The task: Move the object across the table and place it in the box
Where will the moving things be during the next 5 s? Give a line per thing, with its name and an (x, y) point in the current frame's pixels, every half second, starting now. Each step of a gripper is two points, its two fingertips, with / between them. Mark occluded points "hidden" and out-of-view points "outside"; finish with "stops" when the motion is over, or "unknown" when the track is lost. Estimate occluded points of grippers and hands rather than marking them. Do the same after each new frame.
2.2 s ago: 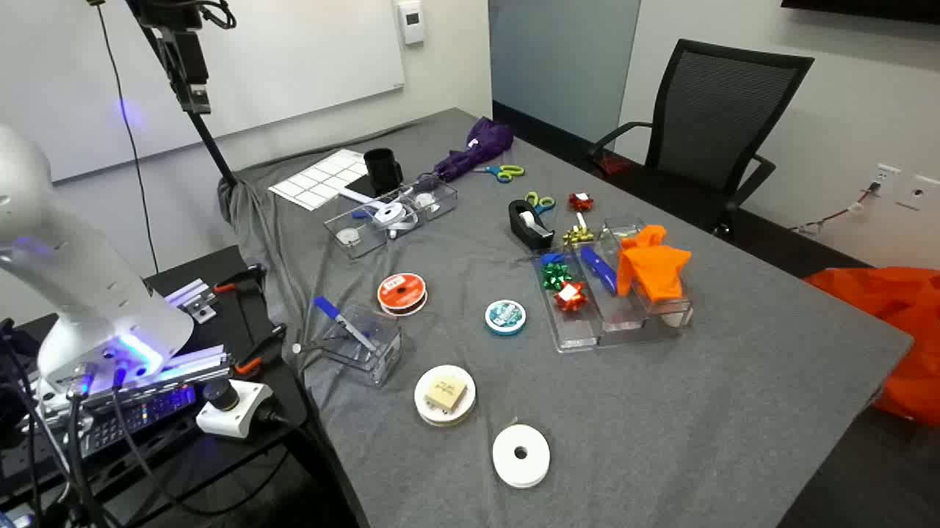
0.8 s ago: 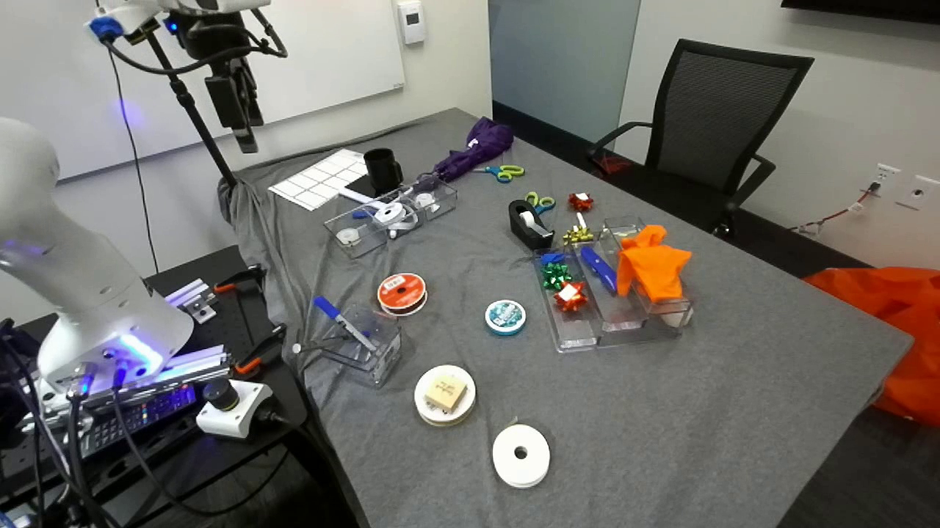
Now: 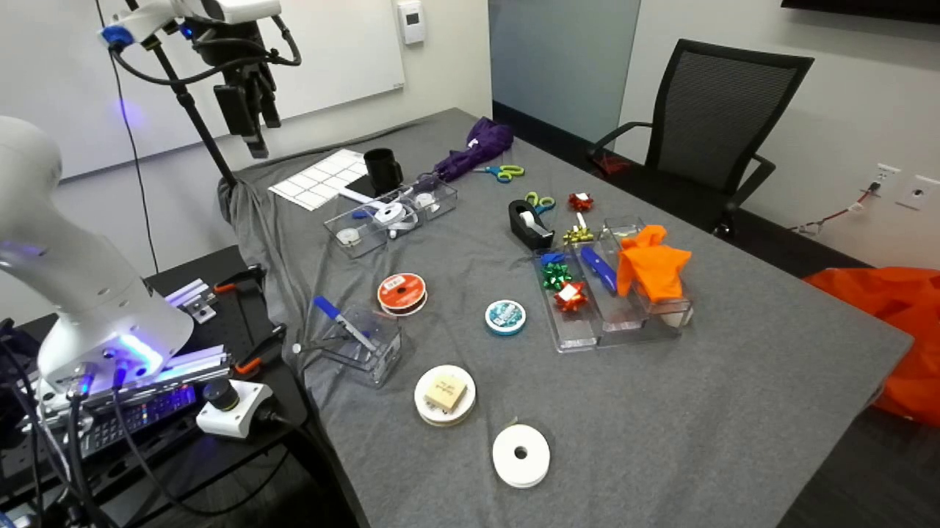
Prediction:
small tan block: (445, 393) (445, 393) (445, 393) (445, 393) (445, 393) (445, 393) (445, 393) (445, 393) (445, 393) (445, 393) (444, 346)
gripper: (264, 154)/(275, 127) (279, 179)/(301, 143) (339, 221)/(371, 181) (380, 266)/(418, 230) (383, 281)/(423, 246) (390, 309)/(424, 270) (402, 372)/(427, 326) (421, 402)/(445, 357) (429, 413)/(454, 371) (441, 413)/(457, 387) (443, 400)/(459, 375)

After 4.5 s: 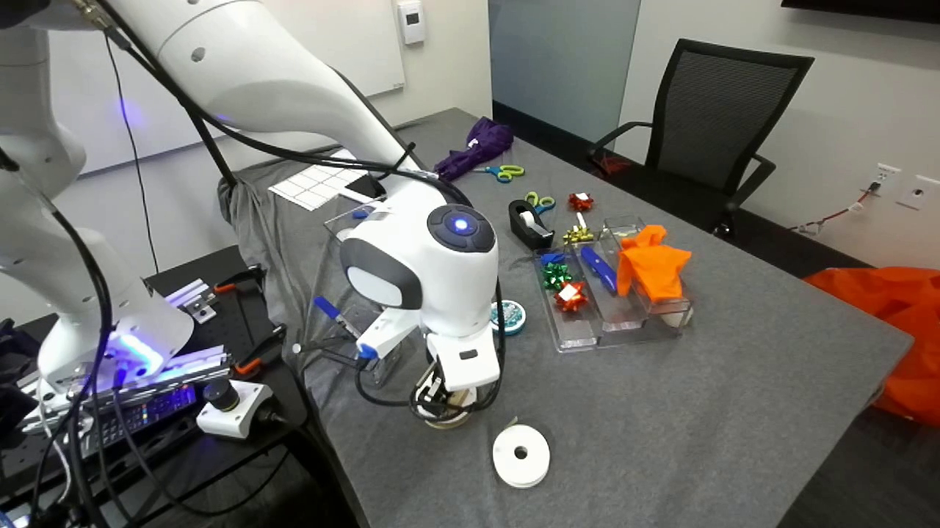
small tan block: (445, 393) (444, 343) (443, 293) (438, 259) (433, 252) (421, 238) (402, 219) (392, 214) (387, 215) (372, 222) (358, 229)
gripper: (442, 413)/(457, 387) (444, 396)/(460, 371) (442, 318)/(460, 295) (431, 267)/(449, 247) (429, 269)/(447, 250) (415, 255)/(427, 237) (404, 230)/(406, 214) (399, 224)/(399, 209) (391, 215)/(387, 204) (373, 216)/(363, 210) (369, 232)/(358, 226)

